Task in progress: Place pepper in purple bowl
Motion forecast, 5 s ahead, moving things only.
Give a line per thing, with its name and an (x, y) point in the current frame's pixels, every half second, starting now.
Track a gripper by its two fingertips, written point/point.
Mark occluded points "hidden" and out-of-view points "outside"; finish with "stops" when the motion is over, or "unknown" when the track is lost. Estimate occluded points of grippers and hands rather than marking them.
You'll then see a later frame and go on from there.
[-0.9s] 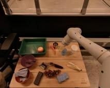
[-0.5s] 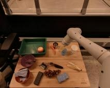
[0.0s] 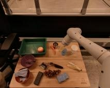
red chili pepper: (53, 49) (53, 49) (53, 49) (53, 49) (53, 49) (53, 49) (53, 49) (53, 49) (53, 49) (52, 49) (52, 51)
robot's right gripper: (60, 51)/(62, 43) (60, 51)/(62, 43) (60, 51)/(62, 43) (60, 50)/(62, 43) (57, 51)/(60, 44) (54, 51)/(58, 45) (54, 53)/(58, 47) (52, 53)/(57, 47) (51, 54)/(56, 49) (52, 53)/(54, 50) (54, 51)/(54, 51)

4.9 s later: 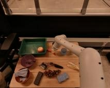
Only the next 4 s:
red chili pepper: (51, 52) (54, 51) (56, 51) (59, 51) (56, 51) (54, 51) (42, 52) (30, 53) (26, 58)
blue plastic cup: (63, 52) (66, 52) (68, 53) (70, 53) stops
robot's right gripper: (54, 52)/(54, 51) (58, 50)/(59, 50) (65, 51)/(66, 51) (62, 51)/(62, 50) (58, 51)/(58, 50) (56, 51)/(56, 50) (46, 51)/(46, 50) (35, 55)/(33, 47) (29, 58)/(24, 47)

